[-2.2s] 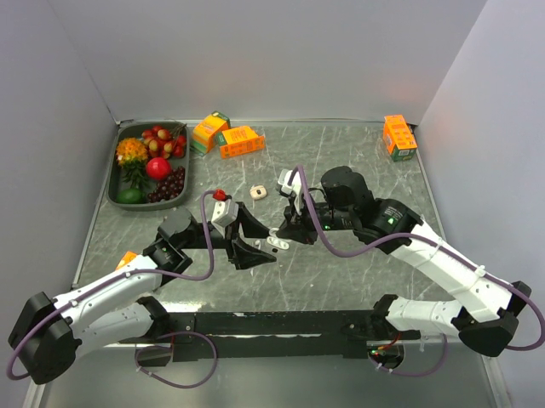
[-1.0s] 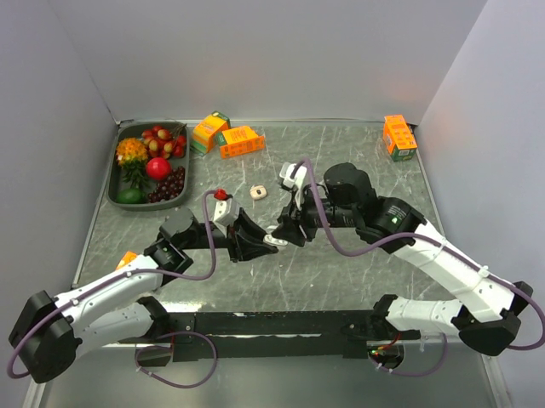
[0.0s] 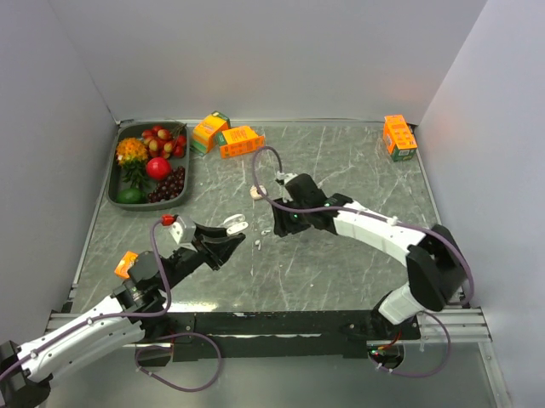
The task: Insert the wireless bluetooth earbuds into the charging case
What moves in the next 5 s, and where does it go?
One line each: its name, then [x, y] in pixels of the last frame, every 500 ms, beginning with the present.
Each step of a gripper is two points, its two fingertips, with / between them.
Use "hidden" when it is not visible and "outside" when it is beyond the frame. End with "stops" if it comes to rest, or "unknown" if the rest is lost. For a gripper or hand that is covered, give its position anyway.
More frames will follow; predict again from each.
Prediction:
white earbud: [266, 232] hidden hidden hidden [278, 240] [278, 240] [278, 238] [276, 235] [276, 235] hidden hidden
robot's right gripper: [275, 232]/[287, 228] [259, 231]/[273, 224] [259, 233]/[272, 226] [262, 232]/[269, 229] [270, 228]/[283, 226] [290, 240]/[290, 240] [279, 244]/[279, 244] [267, 228]/[270, 227] [272, 233]/[281, 228] [269, 235]/[277, 229] [269, 238]/[275, 233]

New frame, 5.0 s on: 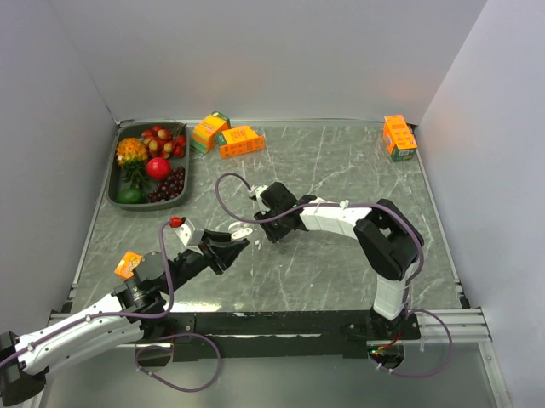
white charging case: [241, 229] [241, 229] [241, 229] [242, 229] [242, 229] [242, 229] [244, 225] [248, 221] [252, 218] [256, 215] [258, 214]
robot's left gripper: [243, 235]/[248, 241] [243, 235]/[248, 240] [243, 235]/[248, 240] [244, 235]/[249, 241] [244, 236]/[249, 241] [244, 236]/[249, 241] [246, 231]/[251, 236] [253, 223]/[258, 228] [260, 219]/[265, 225] stops
robot's right gripper: [269, 238]/[276, 233] [268, 238]/[275, 233] [270, 238]/[276, 234] [272, 239]/[278, 236] [274, 238]/[277, 237] [276, 233]/[279, 231] [283, 196]/[286, 194] [282, 194]/[285, 192] [266, 213]/[268, 209] [267, 207]/[270, 203] [269, 206]/[272, 203]

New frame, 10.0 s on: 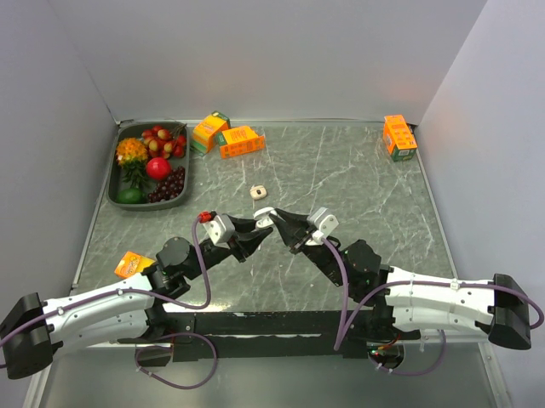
robot's right gripper: [271, 212]/[274, 209] [272, 211]/[275, 208] [276, 205]/[280, 202] [274, 208]/[284, 200] [272, 211]/[294, 193] [291, 191]/[307, 183] [281, 209]/[292, 201] [276, 212]/[287, 203] [273, 212]/[286, 202] [274, 210]/[289, 199] [269, 211]/[284, 199]

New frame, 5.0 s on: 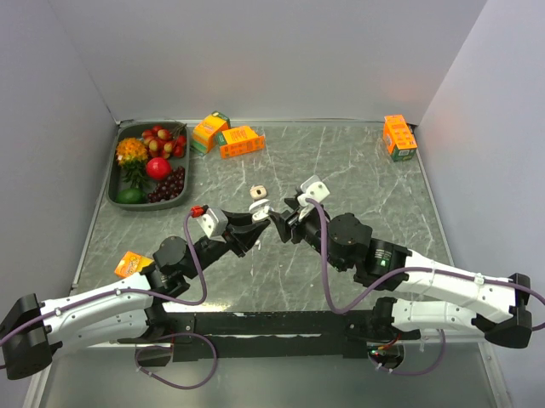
robot's right gripper: [269, 211]/[284, 199] [270, 209]/[287, 196] [269, 208]/[288, 195] [264, 207]/[282, 194] [266, 205]/[285, 191] [263, 204]/[280, 191] [264, 208]/[280, 196] [260, 209]/[276, 198] [259, 211]/[272, 202] [260, 209]/[271, 202] [262, 208]/[266, 205]

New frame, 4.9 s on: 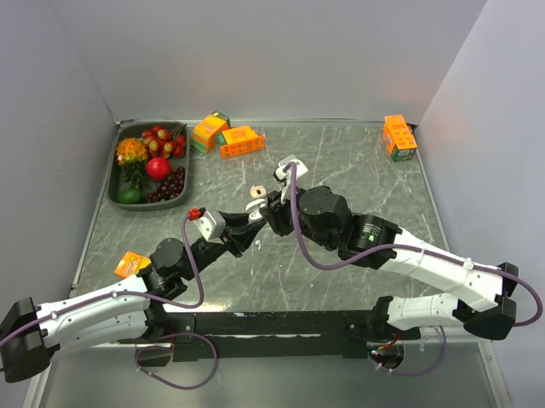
robot's right gripper: [262, 208]/[267, 204] [262, 207]/[267, 204] [264, 208]/[268, 205] [266, 208]/[270, 204] [270, 203]/[274, 200] [268, 201]/[272, 198] [259, 209]/[263, 205] [256, 217]/[260, 213] [255, 213]/[259, 209] [252, 216]/[256, 212] [250, 218]/[254, 214]

